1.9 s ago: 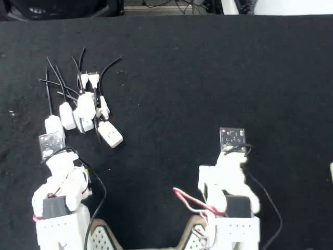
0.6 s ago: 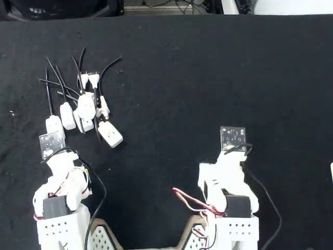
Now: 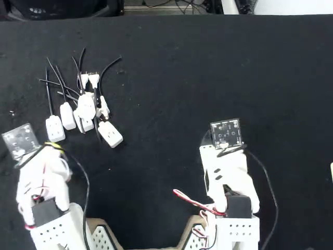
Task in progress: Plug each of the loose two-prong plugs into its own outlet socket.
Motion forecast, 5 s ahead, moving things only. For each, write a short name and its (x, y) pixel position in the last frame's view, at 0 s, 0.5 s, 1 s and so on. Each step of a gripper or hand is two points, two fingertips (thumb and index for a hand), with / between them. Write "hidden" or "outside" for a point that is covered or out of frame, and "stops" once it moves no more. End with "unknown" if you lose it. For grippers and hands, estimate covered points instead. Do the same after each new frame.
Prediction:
white outlet socket with black cord: (110, 134) (110, 134) (110, 134) (110, 134) (110, 134) (110, 134) (110, 135) (103, 141) (81, 147) (67, 156) (89, 171)
left gripper: (37, 148)/(46, 142) (0, 138)/(1, 127) (24, 137)/(45, 130) (54, 139)/(78, 137) (81, 127)/(107, 123) (95, 125)/(123, 120) (97, 132)/(120, 127) (86, 140)/(93, 143) (80, 140)/(89, 142) (70, 148)/(81, 150) (92, 166)/(106, 170)
right gripper: (209, 130)/(228, 129) (231, 123)/(263, 113) (202, 97)/(230, 86) (173, 114)/(196, 105) (166, 120)/(189, 112) (166, 120)/(189, 112) (166, 120)/(189, 112) (166, 120)/(189, 112) (166, 120)/(189, 112) (166, 120)/(189, 112) (174, 116)/(197, 109)

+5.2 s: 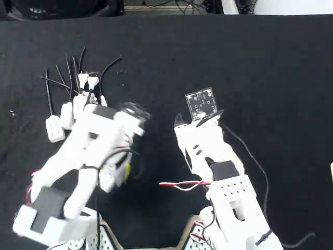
white outlet socket with black cord: (107, 178) (106, 171) (105, 164) (107, 160) (114, 161) (121, 161) (135, 161) (149, 158) (164, 151) (178, 144) (173, 149)
left gripper: (110, 174)/(125, 180) (110, 166)/(125, 171) (109, 157)/(126, 163) (107, 152)/(125, 157) (102, 153)/(121, 156) (97, 153)/(117, 155) (108, 153)/(128, 157) (120, 148)/(139, 154) (131, 126)/(149, 129) (142, 104)/(160, 103) (132, 118)/(151, 117)
right gripper: (180, 113)/(203, 107) (180, 113)/(203, 107) (180, 113)/(203, 107) (180, 113)/(203, 107) (180, 113)/(203, 107) (180, 113)/(203, 107) (192, 110)/(216, 108) (204, 108)/(229, 109) (214, 107)/(240, 110) (225, 107)/(250, 111) (217, 108)/(242, 112)

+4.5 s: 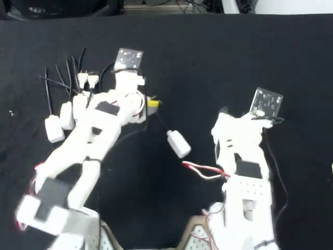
white outlet socket with black cord: (178, 144) (173, 149) (167, 154) (167, 154) (169, 152) (179, 144) (183, 143) (181, 147) (178, 150) (176, 148) (173, 146)
left gripper: (142, 104)/(160, 103) (132, 118)/(151, 117) (122, 131)/(142, 131) (103, 138)/(126, 136) (95, 140)/(120, 138) (95, 138)/(119, 136) (96, 127)/(121, 125) (107, 131)/(130, 130) (119, 135)/(139, 135) (113, 137)/(134, 137) (106, 140)/(127, 140)
right gripper: (225, 107)/(250, 111) (217, 108)/(242, 112) (209, 110)/(234, 112) (174, 141)/(195, 131) (167, 159)/(179, 145) (176, 152)/(186, 139) (181, 151)/(190, 138) (182, 154)/(191, 140) (183, 156)/(192, 143) (178, 156)/(189, 143) (174, 153)/(188, 139)

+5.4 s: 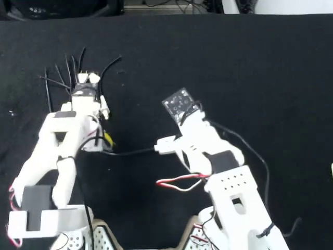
white two-prong plug with black cord: (93, 81) (93, 81) (93, 81) (93, 81) (92, 81) hidden hidden (109, 78) stops
left gripper: (93, 146)/(114, 145) (62, 122)/(91, 120) (71, 117)/(97, 114) (77, 109)/(90, 107) (85, 100)/(90, 99) (106, 79)/(112, 79) (123, 79)/(131, 79) (90, 102)/(108, 101) (86, 97)/(107, 94) (94, 84)/(114, 79) (100, 74)/(118, 68)
right gripper: (175, 139)/(194, 129) (175, 133)/(197, 126) (175, 134)/(197, 126) (175, 134)/(197, 127) (178, 133)/(200, 126) (192, 127)/(215, 123) (204, 123)/(228, 122) (178, 135)/(198, 127) (170, 142)/(189, 131) (170, 146)/(188, 134) (170, 149)/(186, 136)

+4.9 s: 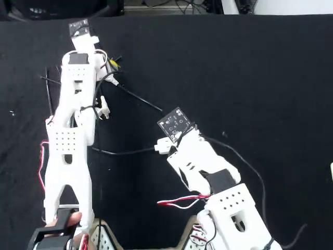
white two-prong plug with black cord: (109, 78) (106, 79) (108, 79) (118, 75) (152, 85) (184, 119) (184, 130) (182, 131) hidden hidden hidden
left gripper: (99, 73)/(120, 67) (102, 75)/(112, 71) (104, 74)/(112, 71) (115, 69)/(123, 67) (149, 75)/(161, 73) (186, 93)/(205, 93) (137, 99)/(161, 98) (101, 134)/(124, 132) (94, 148)/(117, 148) (90, 148)/(113, 147) (86, 146)/(109, 144)
right gripper: (170, 149)/(186, 136) (170, 149)/(186, 136) (174, 148)/(191, 136) (188, 141)/(209, 134) (202, 135)/(225, 133) (223, 130)/(246, 132) (209, 128)/(232, 127) (183, 136)/(204, 130) (175, 140)/(193, 132) (177, 142)/(192, 134) (181, 143)/(193, 137)
human hand: (83, 236)/(80, 215) (86, 245)/(64, 236) outside outside outside outside outside outside outside outside outside

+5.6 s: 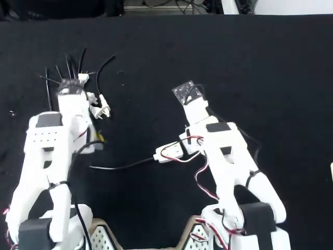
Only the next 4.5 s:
white two-prong plug with black cord: hidden hidden hidden (136, 148) (136, 149) (136, 150) (136, 149) (137, 140) hidden hidden
left gripper: (81, 144)/(105, 141) (83, 138)/(108, 136) (84, 132)/(111, 131) (87, 128)/(115, 128) (93, 130)/(121, 132) (100, 132)/(128, 136) (101, 133)/(129, 137) (103, 137)/(130, 141) (96, 140)/(123, 143) (91, 147)/(117, 150)
right gripper: (185, 144)/(194, 140) (168, 148)/(176, 141) (151, 152)/(158, 143) (137, 155)/(144, 144) (136, 156)/(144, 145) (136, 157)/(143, 146) (135, 155)/(143, 144) (137, 147)/(145, 136) (155, 146)/(163, 137) (172, 144)/(181, 138)

